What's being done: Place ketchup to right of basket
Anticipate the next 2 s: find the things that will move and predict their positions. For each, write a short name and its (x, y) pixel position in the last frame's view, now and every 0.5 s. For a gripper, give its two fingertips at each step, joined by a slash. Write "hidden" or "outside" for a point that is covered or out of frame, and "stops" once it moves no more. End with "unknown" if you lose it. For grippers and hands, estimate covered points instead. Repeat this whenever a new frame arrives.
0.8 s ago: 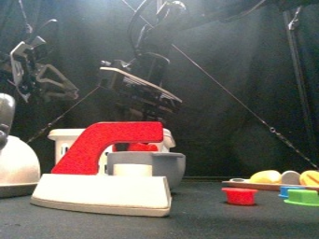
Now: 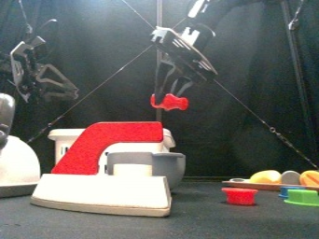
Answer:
red ketchup bottle: (170, 102) (197, 136) (201, 167) (201, 176) (197, 180)
right gripper: (157, 104)/(173, 101) (186, 136)/(199, 136) (191, 168)/(203, 166) (188, 176)/(205, 175) (187, 177)/(206, 178)

